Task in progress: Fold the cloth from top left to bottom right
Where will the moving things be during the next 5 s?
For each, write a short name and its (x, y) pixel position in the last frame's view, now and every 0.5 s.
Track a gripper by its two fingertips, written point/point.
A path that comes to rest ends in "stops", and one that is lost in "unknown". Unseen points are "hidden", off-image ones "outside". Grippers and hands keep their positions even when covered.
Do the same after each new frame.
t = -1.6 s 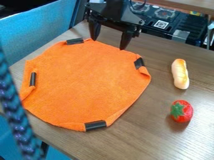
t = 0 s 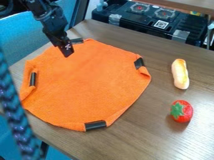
orange cloth with black taped corners: (83, 84) (83, 84) (83, 84) (83, 84) (83, 84) (82, 82) (82, 84) (82, 86) (85, 89) (89, 92) (90, 94)
black robot gripper: (56, 46)/(68, 56) (63, 39)/(75, 47) (65, 35)/(78, 42) (67, 34)/(80, 41) (71, 42)/(81, 47) (77, 45)/(82, 48) (85, 56)/(90, 59) (92, 66)/(98, 70) (98, 80)/(104, 85) (104, 95)/(110, 100) (106, 106)/(114, 112)

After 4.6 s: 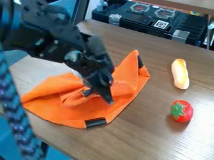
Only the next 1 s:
black robot gripper: (105, 99)/(111, 104) (106, 108)/(114, 114) (107, 113)/(116, 121)

